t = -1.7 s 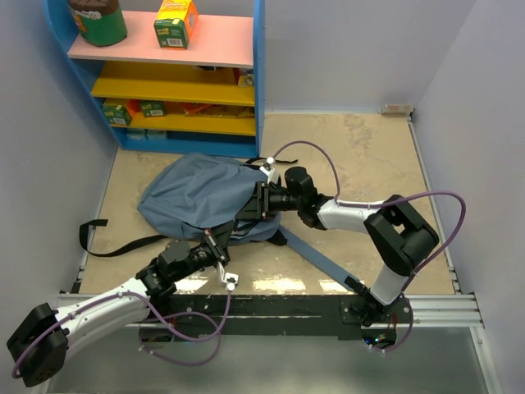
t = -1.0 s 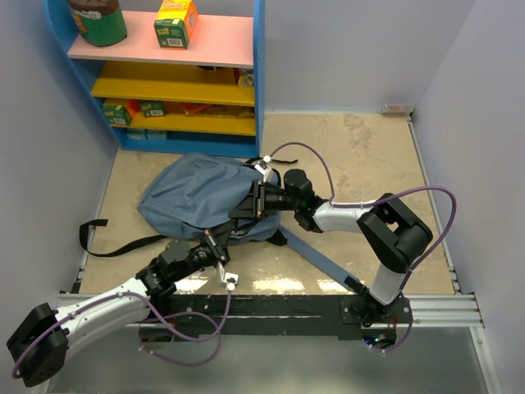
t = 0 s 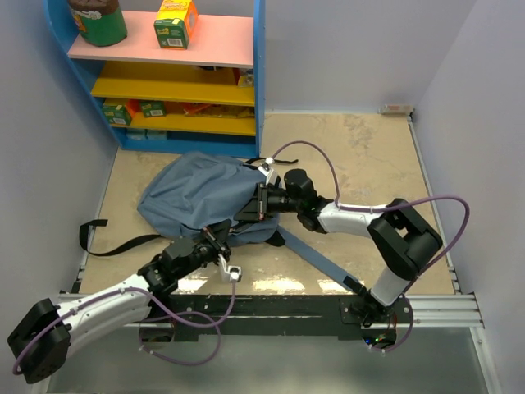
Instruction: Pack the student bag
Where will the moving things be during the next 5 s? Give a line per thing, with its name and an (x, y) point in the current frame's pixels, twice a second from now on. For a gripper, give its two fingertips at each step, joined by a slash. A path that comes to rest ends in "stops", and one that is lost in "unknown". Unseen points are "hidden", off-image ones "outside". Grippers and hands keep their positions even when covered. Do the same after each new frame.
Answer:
robot's left gripper: (230, 220)/(229, 221) (231, 214)/(232, 221) (230, 223)/(230, 224) (230, 229)/(230, 230) (247, 207)/(248, 221) (251, 216)/(254, 230) (250, 218)/(252, 230) (249, 226)/(250, 229) (251, 235)/(251, 236) (247, 239)/(246, 240) (254, 237)/(254, 252)
robot's right gripper: (234, 217)/(234, 217) (242, 215)/(242, 215) (253, 206)/(253, 206) (260, 197)/(260, 197) (258, 194)/(258, 194) (258, 194)/(258, 194) (257, 196)/(258, 196) (257, 199)/(258, 199) (260, 202)/(260, 202) (255, 203)/(255, 203) (247, 215)/(247, 215)

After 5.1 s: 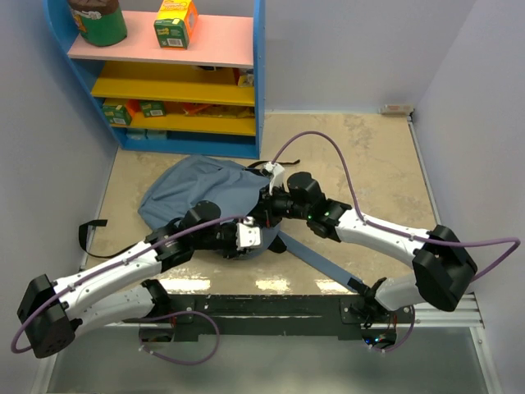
blue fabric backpack: (210, 204) (210, 204) (210, 204) (214, 209) (219, 214) (221, 215) (221, 215) (221, 215) (221, 215) (225, 215) (231, 215)
robot's left gripper: (256, 234)/(257, 248) (263, 234)/(263, 234) (263, 243)/(263, 243) (259, 254)/(259, 254) (259, 262)/(259, 262) (257, 262)/(257, 262) (253, 252)/(253, 252) (253, 253)/(253, 253) (251, 253)/(251, 253) (249, 254)/(249, 254) (243, 248)/(243, 248)
robot's right gripper: (247, 216)/(247, 216) (241, 217)/(241, 217) (253, 212)/(253, 212) (255, 220)/(255, 219) (257, 200)/(264, 196) (299, 185)/(300, 184) (293, 208)/(295, 207) (284, 201)/(292, 200) (284, 211)/(291, 210) (298, 219)/(298, 219) (303, 225)/(303, 225)

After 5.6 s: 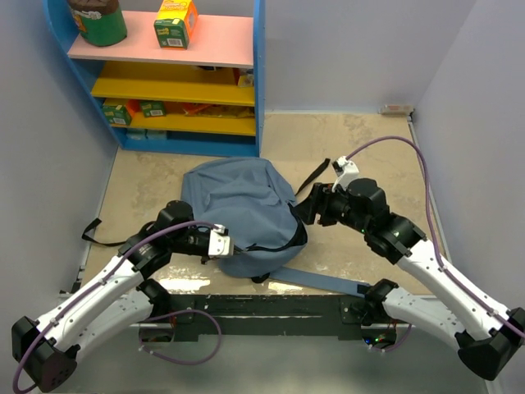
robot's left gripper: (241, 251)/(241, 251) (241, 253)/(241, 253) (242, 253)/(242, 253) (241, 253)/(241, 253) (238, 261)/(238, 262) (238, 259)/(238, 259) (238, 257)/(238, 257) (239, 260)/(239, 260) (242, 257)/(242, 258) stops
robot's right gripper: (293, 209)/(310, 207) (281, 233)/(282, 233) (274, 226)/(274, 226) (273, 211)/(281, 208) (259, 239)/(268, 234) (242, 248)/(254, 242) (236, 245)/(248, 239) (245, 237)/(258, 232) (252, 248)/(265, 243) (243, 251)/(256, 246) (240, 249)/(243, 248)

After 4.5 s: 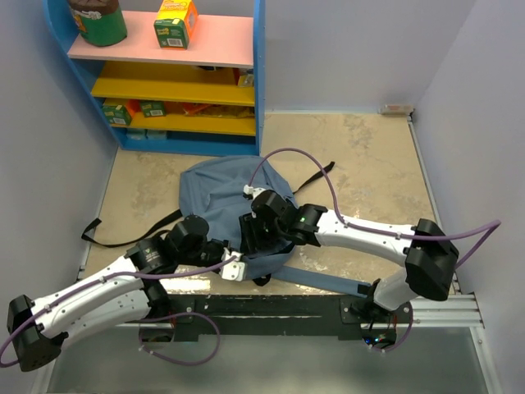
robot's left gripper: (243, 256)/(243, 257) (244, 255)/(243, 256) (239, 255)/(239, 256) (239, 254)/(238, 259) (249, 234)/(247, 268) (249, 256)/(248, 265) (249, 259)/(249, 259) (249, 257)/(249, 257) (248, 254)/(248, 255) stops
robot's right gripper: (242, 250)/(254, 245) (241, 249)/(242, 248) (248, 234)/(248, 234) (255, 243)/(260, 241) (259, 260)/(261, 259) (260, 264)/(260, 264) (258, 265)/(259, 265) (255, 255)/(268, 245) (243, 247)/(255, 235) (238, 245)/(245, 237) (237, 241)/(237, 241)

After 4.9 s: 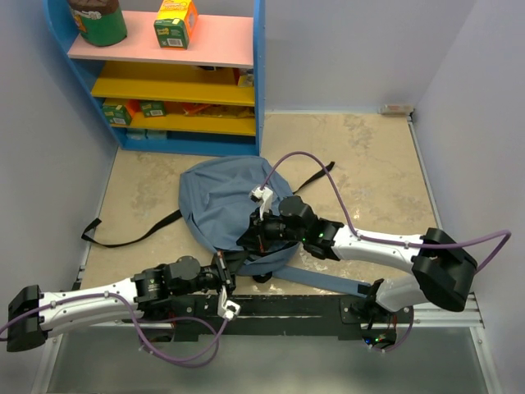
robot's left gripper: (248, 252)/(248, 252) (242, 227)/(242, 254) (245, 242)/(240, 270) (246, 249)/(245, 258) (246, 253)/(245, 253) (240, 261)/(240, 261) (251, 246)/(239, 275) (272, 231)/(274, 262) (278, 237)/(282, 259) (280, 251)/(280, 252) (266, 276)/(266, 277)
robot's right gripper: (237, 242)/(237, 242) (241, 236)/(241, 236) (249, 235)/(249, 235) (252, 237)/(252, 237) (257, 237)/(257, 237) (284, 221)/(284, 221) (284, 218)/(284, 218) (283, 217)/(283, 217) (283, 220)/(283, 220) (283, 222)/(283, 222) (295, 208)/(295, 208)

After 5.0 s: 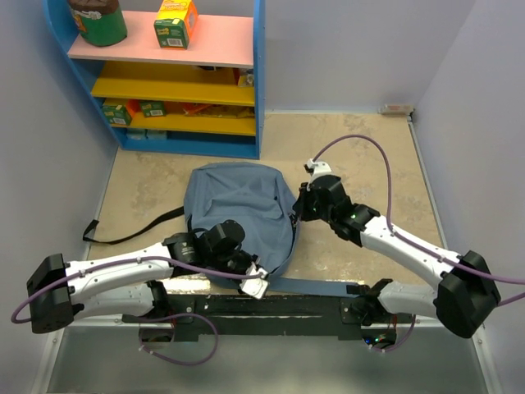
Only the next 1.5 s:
blue fabric backpack: (240, 221) (245, 220) (249, 218) (251, 218)
robot's left gripper: (265, 278)/(265, 278) (280, 251)/(268, 283) (260, 149)/(271, 178) (206, 156)/(224, 176)
robot's right gripper: (295, 206)/(295, 206) (292, 194)/(292, 194) (299, 157)/(318, 158) (296, 166)/(322, 167)

